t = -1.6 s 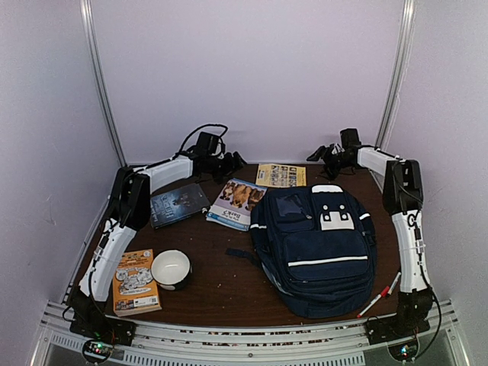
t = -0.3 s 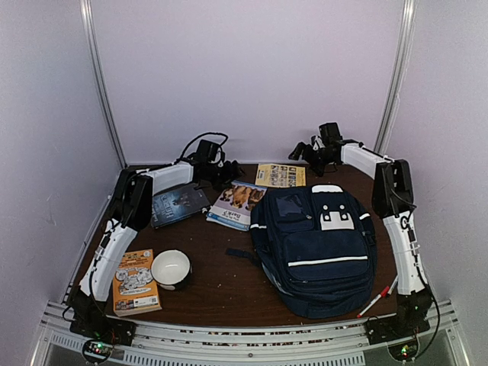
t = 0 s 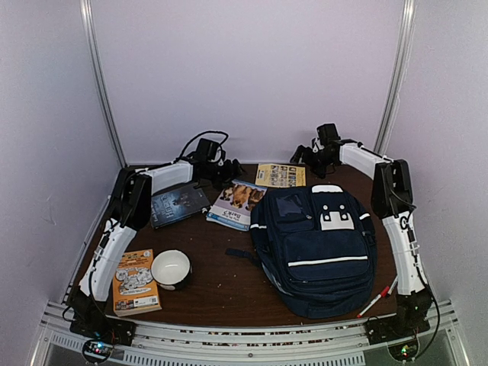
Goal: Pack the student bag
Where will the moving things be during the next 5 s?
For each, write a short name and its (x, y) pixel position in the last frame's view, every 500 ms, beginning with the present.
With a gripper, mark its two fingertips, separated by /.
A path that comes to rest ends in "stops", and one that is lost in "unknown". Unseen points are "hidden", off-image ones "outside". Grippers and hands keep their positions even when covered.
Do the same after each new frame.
yellow booklet: (281, 175) (281, 175) (281, 175) (281, 175) (280, 175) (260, 173) (243, 171) (235, 171) stops
robot's left gripper: (233, 184)/(247, 174) (236, 173)/(250, 163) (236, 163)/(250, 153) (240, 177)/(253, 165) (242, 156)/(255, 142) (237, 160)/(251, 146) (217, 166)/(232, 154) (199, 180)/(214, 169) (198, 170)/(210, 161) (205, 186)/(217, 179) (221, 191)/(232, 184)
robot's right gripper: (292, 161)/(310, 173) (291, 171)/(308, 185) (302, 165)/(321, 174) (297, 172)/(316, 185) (296, 164)/(309, 183) (272, 163)/(282, 184) (251, 162)/(259, 182) (225, 163)/(233, 182) (244, 152)/(262, 156) (256, 191)/(268, 189) (250, 197)/(262, 193)

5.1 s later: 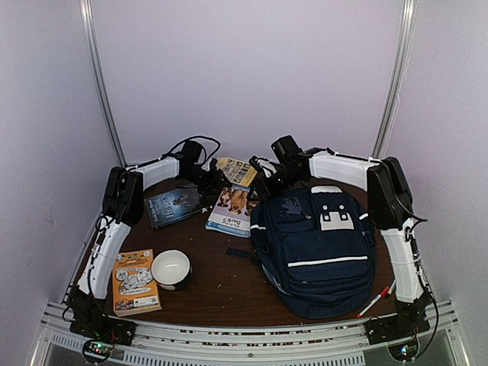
book with dogs on cover: (233, 210) (234, 209) (235, 209) (237, 211) (238, 211) (228, 201) (229, 180) (250, 167) (256, 169) (268, 170) (267, 175)
robot's left gripper: (224, 193)/(232, 187) (228, 188)/(229, 186) (233, 186)/(238, 179) (232, 191)/(237, 187) (240, 190)/(241, 189) (224, 178)/(225, 178) (218, 149)/(218, 149) (235, 136)/(235, 136) (234, 141)/(236, 140) (229, 176)/(243, 173) (248, 176)/(248, 173)
robot's right gripper: (249, 199)/(261, 196) (248, 201)/(260, 198) (248, 201)/(260, 198) (247, 200)/(259, 198) (247, 200)/(259, 198) (255, 190)/(267, 188) (278, 160)/(291, 158) (274, 158)/(280, 163) (280, 162)/(280, 162) (292, 160)/(292, 160) (293, 166)/(293, 166)

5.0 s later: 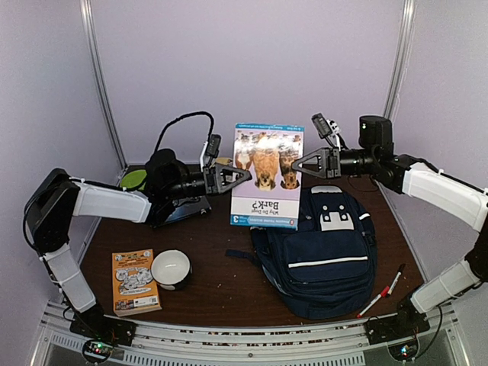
book with dogs on cover: (267, 175) (270, 172) (273, 172) (263, 179) (248, 195) (241, 197) (240, 201) (268, 220) (296, 238) (301, 236) (298, 228)
navy backpack: (314, 249) (314, 249) (314, 249) (314, 249) (314, 249) (314, 247) (313, 243) (312, 230) (311, 217) (314, 217) (317, 222)
robot's left gripper: (248, 177)/(249, 174) (250, 176)/(249, 175) (257, 190)/(257, 190) (251, 200)/(251, 200) (232, 213)/(232, 213) (228, 213)/(228, 213) (217, 217)/(218, 217) (237, 244)/(237, 244) (280, 259)/(280, 259) (290, 216)/(291, 215) (297, 206)/(297, 205)
robot's right gripper: (293, 165)/(293, 165) (295, 166)/(295, 166) (298, 160)/(298, 161) (324, 186)/(329, 177) (344, 292)/(339, 272) (340, 306)/(333, 288) (326, 254)/(326, 253) (326, 191)/(326, 190) (322, 166)/(323, 166) (317, 175)/(317, 175) (317, 189)/(317, 188)

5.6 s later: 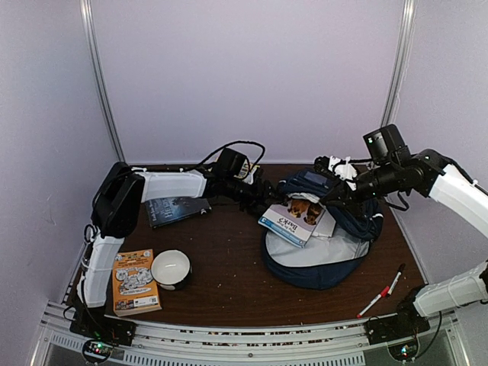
book with dogs on cover: (294, 218) (295, 219) (297, 219) (298, 219) (301, 216) (307, 210) (309, 209) hidden hidden hidden hidden
robot's left gripper: (271, 209)/(282, 200) (240, 207)/(257, 206) (253, 230)/(256, 232) (270, 242)/(270, 242) (280, 240)/(280, 240) (293, 229)/(293, 229) (275, 248)/(275, 256) (232, 192)/(245, 212) (200, 159)/(224, 165) (197, 170)/(219, 168) (201, 169)/(220, 161)
robot's right gripper: (321, 202)/(322, 201) (322, 200)/(322, 199) (321, 199)/(321, 199) (319, 199)/(319, 198) (319, 199)/(319, 199) (319, 200)/(319, 199) (320, 215)/(321, 212) (313, 209)/(320, 188) (307, 212)/(317, 194) (308, 216)/(317, 199) (305, 223)/(314, 207)

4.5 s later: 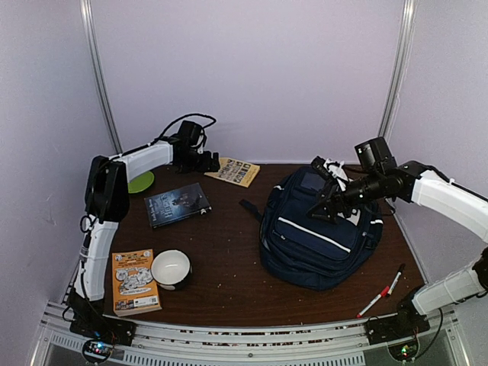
yellow booklet: (232, 172) (232, 172) (235, 172) (239, 173) (243, 174) (247, 175) stops
robot's left gripper: (197, 170)/(219, 168) (201, 169)/(220, 161) (204, 172)/(219, 158) (207, 171)/(219, 155) (220, 184)/(235, 170) (225, 179)/(242, 168) (226, 176)/(242, 164) (231, 197)/(249, 185) (213, 194)/(233, 185) (215, 179)/(231, 167) (227, 186)/(242, 174)
robot's right gripper: (308, 215)/(317, 198) (306, 222)/(315, 206) (302, 227)/(312, 212) (297, 229)/(307, 215) (297, 229)/(306, 215) (298, 228)/(307, 213) (298, 228)/(307, 213) (297, 229)/(307, 214) (300, 224)/(309, 208) stops

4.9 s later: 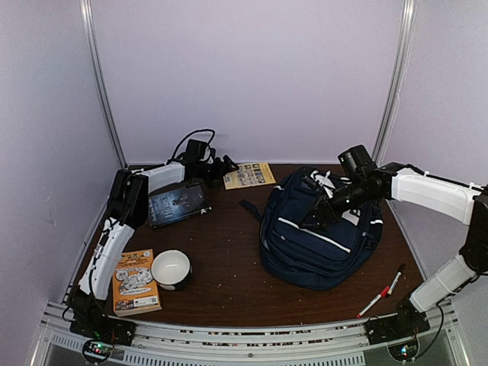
robot's left gripper: (225, 182)/(239, 169) (236, 199)/(255, 192) (216, 166)/(234, 158) (229, 177)/(243, 165) (233, 184)/(247, 171) (232, 192)/(249, 181) (220, 181)/(238, 171) (234, 188)/(251, 177) (246, 189)/(265, 183) (219, 163)/(236, 155) (225, 169)/(237, 158)

